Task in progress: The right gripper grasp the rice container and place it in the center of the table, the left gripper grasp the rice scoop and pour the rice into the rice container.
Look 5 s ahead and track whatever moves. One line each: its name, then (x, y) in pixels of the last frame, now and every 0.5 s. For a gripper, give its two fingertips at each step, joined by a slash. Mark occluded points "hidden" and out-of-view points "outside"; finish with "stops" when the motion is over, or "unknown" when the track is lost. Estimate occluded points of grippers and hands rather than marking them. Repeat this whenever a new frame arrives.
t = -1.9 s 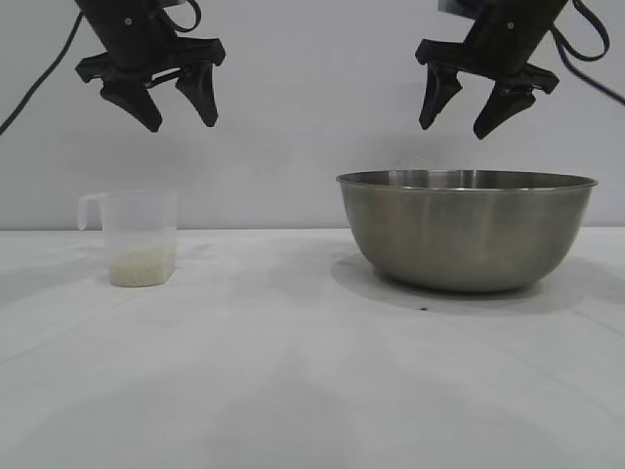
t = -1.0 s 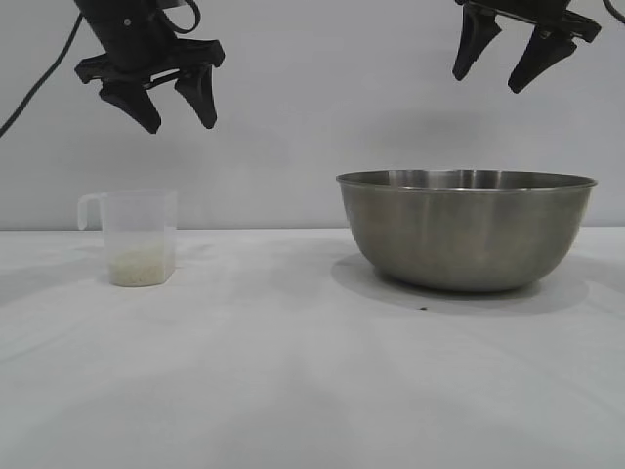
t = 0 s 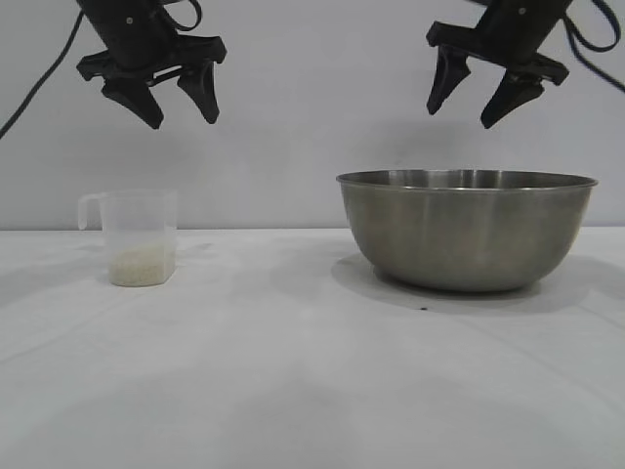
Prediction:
stainless steel bowl: (466, 229) (466, 229) (466, 229) (466, 229) (466, 229) (466, 229) (466, 229) (466, 229) (456, 229) (407, 234) (407, 234)
right gripper: (432, 113)/(485, 127) (427, 119)/(480, 132) (423, 124)/(477, 136) (425, 122)/(479, 134) (469, 73)/(527, 89) (504, 90)/(571, 106) (529, 152)/(601, 166) (544, 205)/(592, 218) (561, 209)/(572, 213) (512, 206)/(526, 210) (476, 169)/(534, 182)

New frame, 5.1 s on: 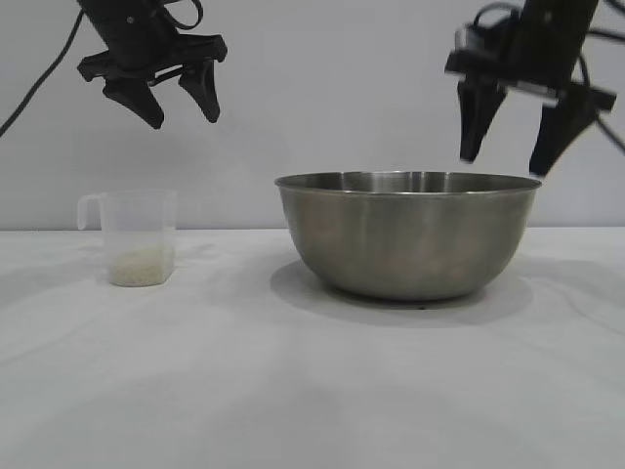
left gripper: (157, 127)/(213, 121) (157, 127)/(213, 121) (157, 127)/(213, 121) (157, 127)/(213, 121) (155, 128)/(210, 123) (154, 129)/(210, 124) (152, 128)/(208, 124) (134, 104)/(157, 98) (104, 87)/(63, 79) (70, 91)/(1, 81) (53, 128)/(11, 122)
right gripper: (467, 160)/(536, 175) (484, 67)/(550, 78) (520, 0)/(583, 20) outside outside outside outside outside outside outside outside

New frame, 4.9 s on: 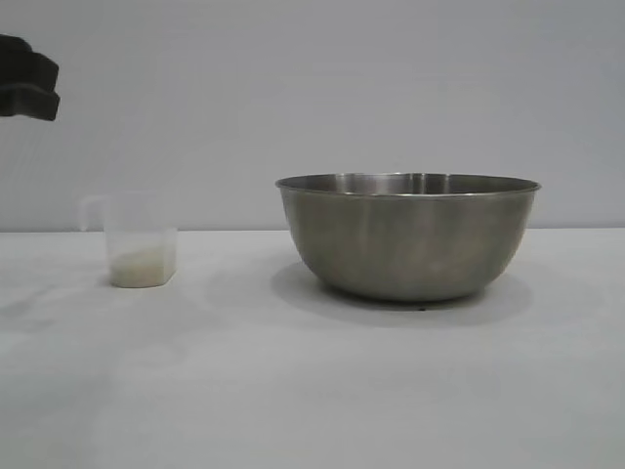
clear plastic measuring cup: (136, 237) (136, 237) (136, 237) (136, 237) (138, 237) (148, 235) (170, 182) (226, 73) (292, 79) (333, 160) (343, 153)
left gripper: (53, 110)/(5, 107) (54, 215)/(41, 197) (75, 226)/(50, 187) (95, 231)/(72, 198) (117, 227)/(85, 197) (140, 226)/(126, 212) (164, 172)/(160, 144) (209, 76)/(233, 27) (280, 44)/(322, 30) (373, 126)/(385, 115) (391, 122)/(403, 109)

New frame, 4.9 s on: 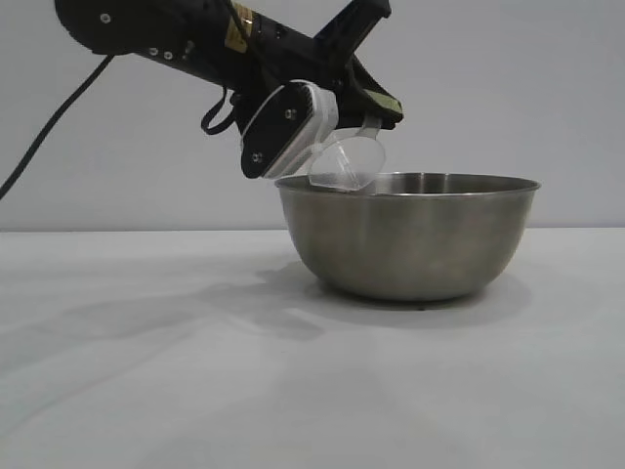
clear plastic measuring cup: (341, 156) (319, 129) (262, 96) (197, 129) (166, 196) (174, 234) (180, 240) stops
left gripper: (389, 126)/(400, 113) (356, 109)/(365, 97) (279, 97)/(285, 89) (203, 121)/(205, 113) (171, 186)/(171, 178) (168, 220)/(165, 212) (144, 245)/(124, 216) (108, 108)/(97, 73) outside outside outside

